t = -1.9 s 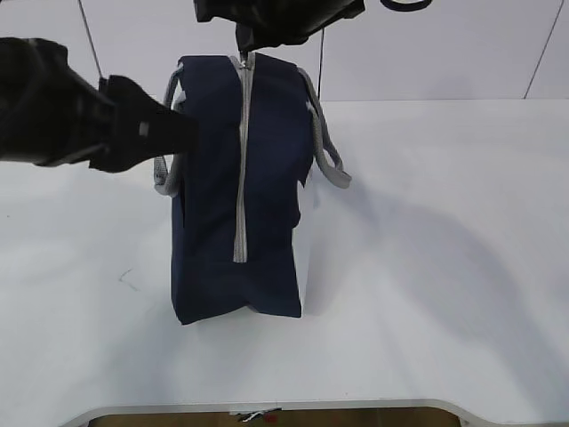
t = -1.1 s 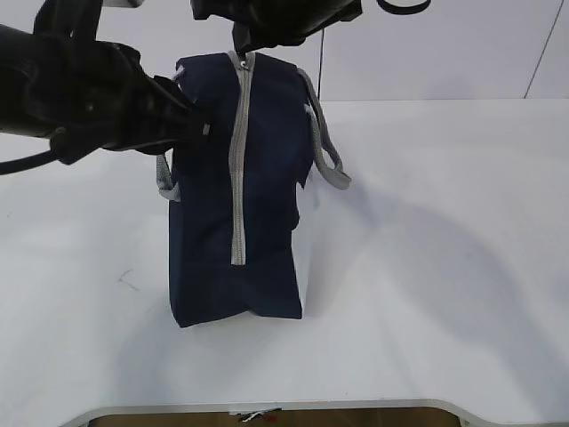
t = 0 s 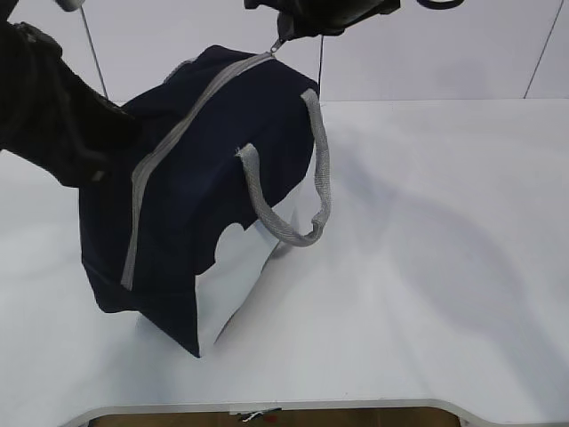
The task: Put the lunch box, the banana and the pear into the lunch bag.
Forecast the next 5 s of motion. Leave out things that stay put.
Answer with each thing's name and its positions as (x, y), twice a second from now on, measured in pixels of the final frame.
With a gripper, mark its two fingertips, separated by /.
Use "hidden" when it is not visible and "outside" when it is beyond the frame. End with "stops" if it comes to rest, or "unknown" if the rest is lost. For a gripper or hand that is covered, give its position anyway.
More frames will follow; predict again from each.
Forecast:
navy and white lunch bag: (194, 195) (178, 214) (179, 221) (183, 224) (184, 223) (184, 223) (181, 223) (175, 222) (169, 221) (166, 225) (165, 227)
robot's left gripper: (130, 133)/(130, 133) (107, 147)/(107, 147) (107, 148)/(115, 154) (95, 41)/(137, 65) (155, 39)/(194, 57) (156, 62)/(194, 74) (188, 102)/(208, 108) (190, 90)/(191, 90) (180, 95)/(180, 95) (178, 97)/(178, 97) (182, 105)/(183, 105)
robot's right gripper: (294, 31)/(295, 31) (296, 88)/(297, 88) (292, 101)/(293, 101) (287, 95)/(288, 95) (285, 84)/(286, 84) (285, 84)/(286, 84) (285, 83)/(286, 83) (291, 91)/(292, 91) (287, 128)/(287, 128) (285, 140)/(286, 140) (282, 138)/(301, 140)

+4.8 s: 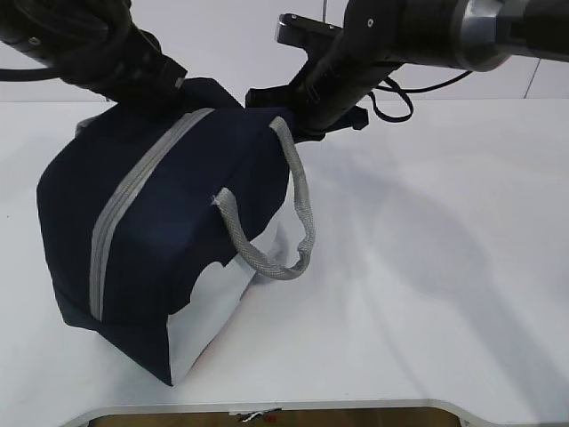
robot's left gripper: (178, 97)/(178, 97) (187, 105)/(187, 105) (157, 77)/(184, 83) (84, 24)/(114, 27) outside outside outside stops
robot's right gripper: (285, 141)/(287, 141) (271, 112)/(306, 115) (277, 61)/(317, 60) (286, 32)/(326, 31) (346, 10)/(394, 8) (512, 64)/(564, 58) outside outside stops

